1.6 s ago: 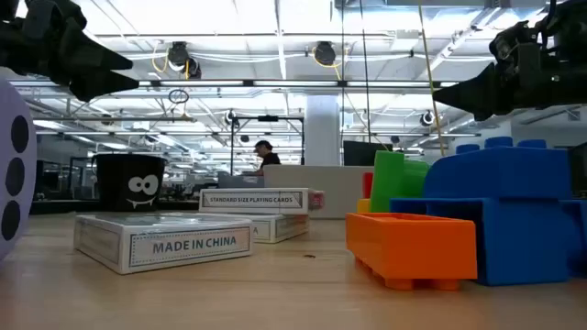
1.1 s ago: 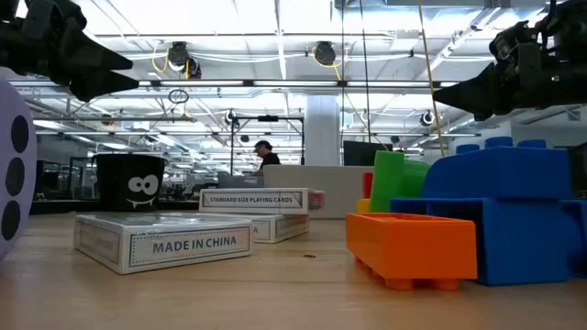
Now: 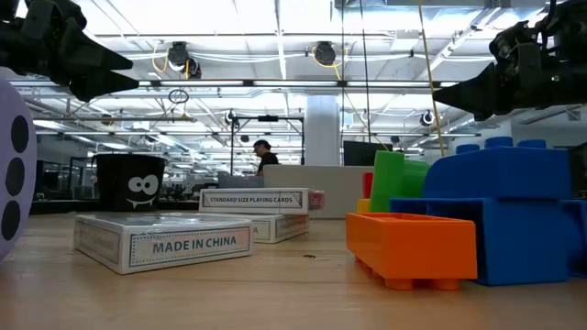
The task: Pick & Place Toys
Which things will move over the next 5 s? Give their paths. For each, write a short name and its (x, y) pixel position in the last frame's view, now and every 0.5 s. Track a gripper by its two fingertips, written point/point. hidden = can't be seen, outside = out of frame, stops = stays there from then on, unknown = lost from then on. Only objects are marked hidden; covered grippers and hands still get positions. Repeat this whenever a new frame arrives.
robot's right gripper: (437, 104)/(437, 105) (437, 104)/(437, 105) (437, 104)/(437, 105) (437, 104)/(437, 105) (437, 104)/(437, 105) (437, 104)/(437, 105) (437, 104)/(437, 105) (437, 104)/(437, 105) (435, 103)/(435, 105) (429, 57)/(427, 63) (395, 115)/(385, 128)

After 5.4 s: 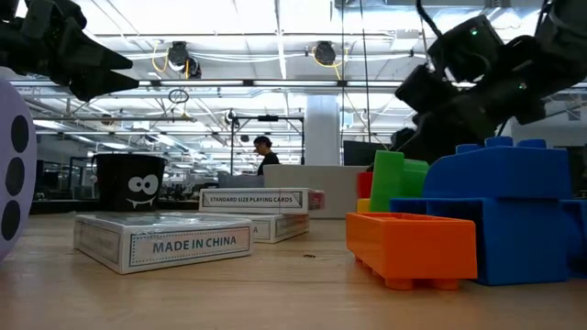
red toy block: (371, 187) (347, 210) (344, 212) (344, 212) (342, 212) hidden (345, 212) stops
dark green toy block: hidden hidden hidden hidden (343, 210) (336, 216) stops
yellow square toy block: (376, 219) (376, 219) (376, 219) (376, 219) (369, 220) stops
robot's right gripper: (383, 168)/(373, 172) (373, 185)/(368, 183) (371, 180)/(366, 179) (357, 170)/(351, 168) (351, 208)/(344, 199) (365, 193)/(359, 187) (368, 182)/(355, 174) (363, 215)/(354, 204) (364, 209)/(363, 208) (374, 214)/(371, 211) (361, 190)/(347, 174)

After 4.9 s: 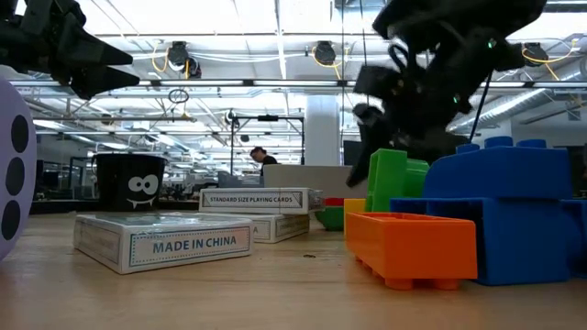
red toy block: (343, 212) (345, 212) (345, 211) (339, 209) (339, 206) (338, 189) (354, 126) (382, 33) (359, 59) (323, 114) (287, 170)
robot's right gripper: (370, 195)/(355, 180) (368, 221)/(353, 210) (364, 205)/(358, 200) (347, 117)/(347, 117) (364, 202)/(348, 192) (356, 215)/(353, 213) (345, 124)/(345, 124) (379, 19)/(378, 20) (311, 73)/(310, 74) (295, 147)/(295, 147) (301, 170)/(303, 170)

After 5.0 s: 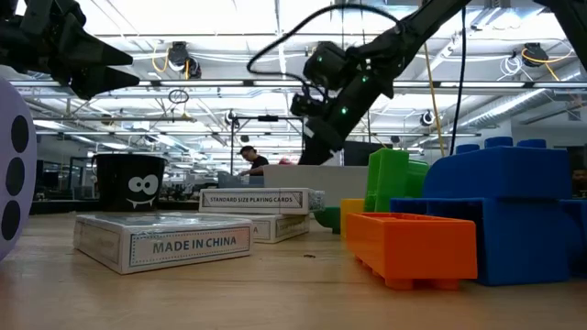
robot's right gripper: (301, 170)/(303, 170) (324, 109)/(326, 115) (396, 146)/(390, 148) (404, 196)/(402, 196) (411, 212)/(409, 210) (416, 214)/(414, 213) (373, 175)/(372, 175) (320, 130)/(324, 133) (329, 148)/(334, 149) (329, 148)/(334, 149) (326, 111)/(330, 115)

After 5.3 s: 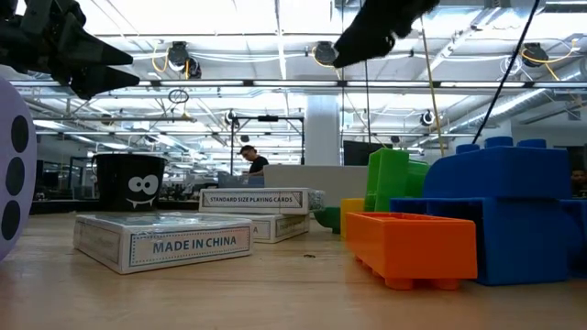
yellow square toy block: (360, 220) (360, 220) (358, 220) (358, 220) (358, 220) (358, 220) (354, 220) (347, 220) (343, 220) stops
robot's left gripper: (141, 80)/(134, 60) (141, 80)/(134, 60) (141, 80)/(134, 60) (141, 80)/(134, 60) (142, 75)/(135, 54) (149, 93)/(133, 72) stops
robot's right gripper: (342, 53)/(340, 67) (463, 154)/(443, 159) (480, 206)/(457, 204) (458, 207)/(444, 206) (455, 207)/(444, 206) (455, 206)/(444, 206) (454, 207)/(446, 206) (428, 191)/(424, 192) (386, 159)/(386, 159) (333, 110)/(333, 110) (346, 139)/(348, 138)

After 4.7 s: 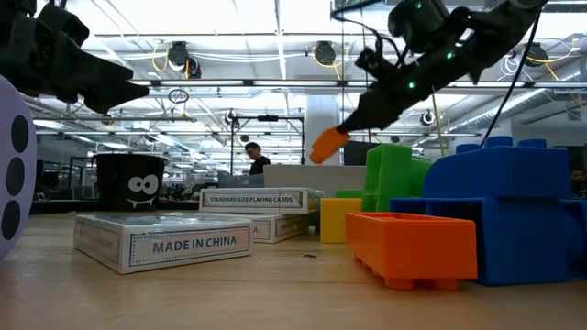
small yellow toy block: hidden hidden hidden hidden hidden (464, 158) (410, 130) (330, 106) (316, 157) hidden hidden
robot's right gripper: (343, 128)/(343, 128) (346, 136)/(350, 135) (416, 106)/(407, 119) (537, 173)/(503, 177) (553, 217)/(523, 217) (528, 202)/(514, 203) (406, 109)/(399, 117) (330, 106)/(329, 111) (325, 169)/(328, 170) (322, 158)/(327, 160) (339, 121)/(340, 127)

